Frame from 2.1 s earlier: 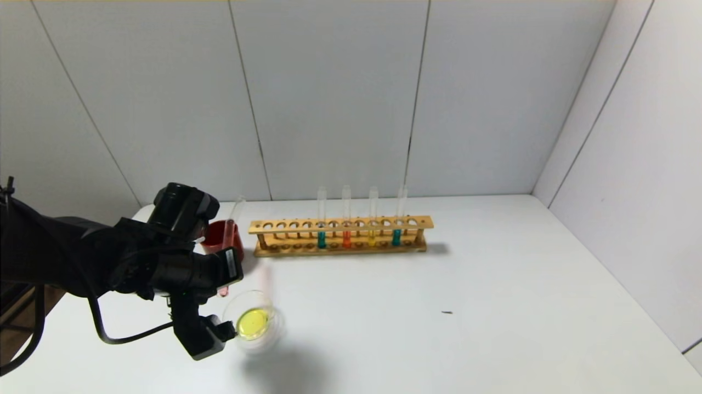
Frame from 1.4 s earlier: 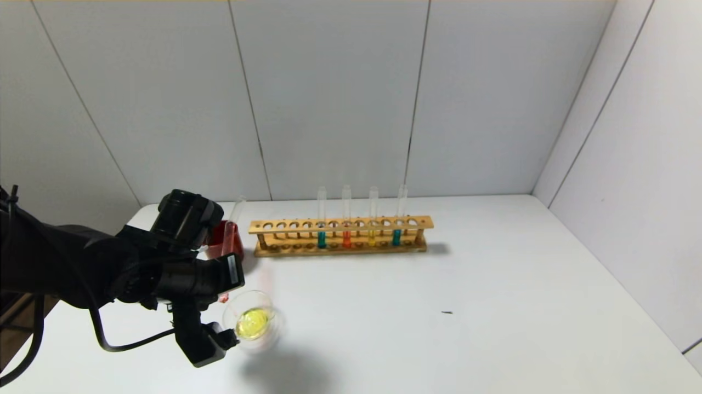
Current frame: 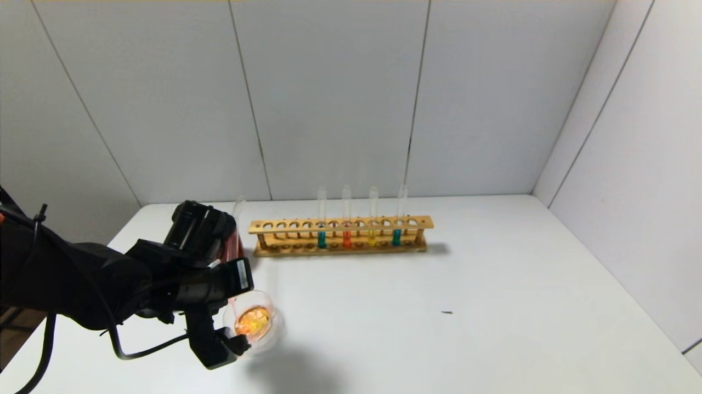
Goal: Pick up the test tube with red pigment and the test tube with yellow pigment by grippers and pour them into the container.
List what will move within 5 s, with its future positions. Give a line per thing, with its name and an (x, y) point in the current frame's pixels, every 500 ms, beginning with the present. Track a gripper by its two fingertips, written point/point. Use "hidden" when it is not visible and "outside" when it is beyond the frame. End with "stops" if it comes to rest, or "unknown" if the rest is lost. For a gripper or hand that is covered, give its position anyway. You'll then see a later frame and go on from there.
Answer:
glass test tube with red pigment: (233, 263) (231, 261) (231, 258) (229, 253) (227, 249) (218, 238) (202, 223) (181, 215) (160, 207) (173, 206) (185, 206)
robot's left gripper: (242, 278)/(233, 281) (240, 280)/(231, 283) (240, 277)/(230, 280) (237, 269)/(227, 271) (233, 266)/(224, 268) (234, 248)/(224, 252) (207, 205)/(205, 216) (173, 187)/(183, 195) (156, 169)/(165, 173) (173, 168)/(180, 171) (182, 174)/(189, 176)

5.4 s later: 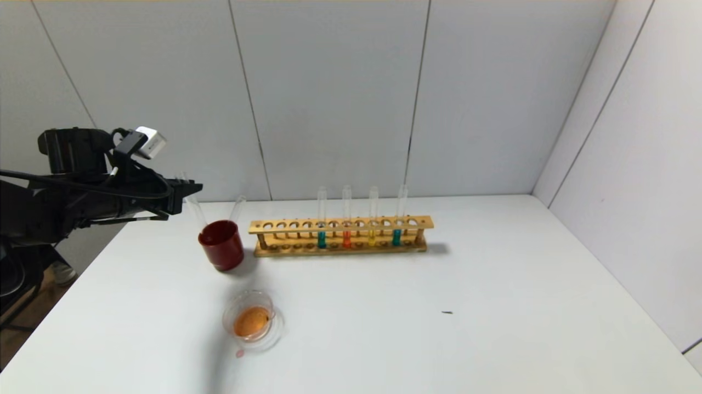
glass test tube with red pigment: (195, 206) (204, 214) (209, 222) (211, 225) stops
robot's left gripper: (191, 180)/(197, 182) (201, 188)/(207, 190) (207, 195)/(212, 197) (207, 199)/(216, 202) (201, 193)/(231, 205) (193, 175)/(228, 190) (149, 144)/(197, 164) outside/(82, 156) outside outside outside

